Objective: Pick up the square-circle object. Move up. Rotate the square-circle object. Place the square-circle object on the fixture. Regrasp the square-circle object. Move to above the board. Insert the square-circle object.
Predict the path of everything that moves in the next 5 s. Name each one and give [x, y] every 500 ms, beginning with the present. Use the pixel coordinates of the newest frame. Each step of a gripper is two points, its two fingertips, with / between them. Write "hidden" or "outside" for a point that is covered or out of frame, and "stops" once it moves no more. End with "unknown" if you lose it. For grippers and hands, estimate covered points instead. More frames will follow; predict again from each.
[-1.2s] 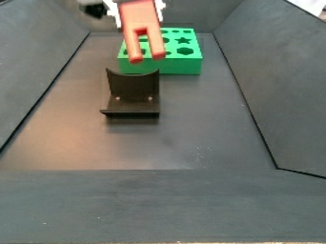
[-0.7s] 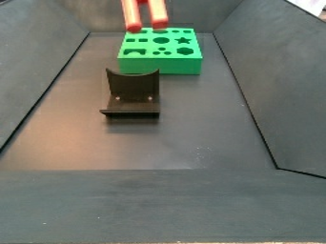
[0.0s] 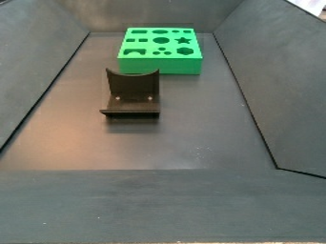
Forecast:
red square-circle object: hidden hidden hidden hidden hidden hidden [185, 1] [183, 3] [183, 7] [184, 12] [184, 13]
gripper: outside outside outside outside outside outside outside outside [176, 4]/[188, 4] [178, 10]/[189, 10] [178, 11]/[189, 11]

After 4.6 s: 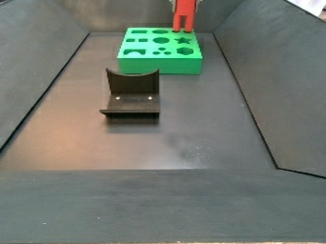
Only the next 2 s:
red square-circle object: [184, 13] [184, 13] [184, 17] [184, 21] [182, 24]
gripper: [178, 11]/[189, 11] [178, 11]/[189, 11] [177, 15]/[188, 15] [178, 20]/[188, 20] [177, 22]/[188, 22]

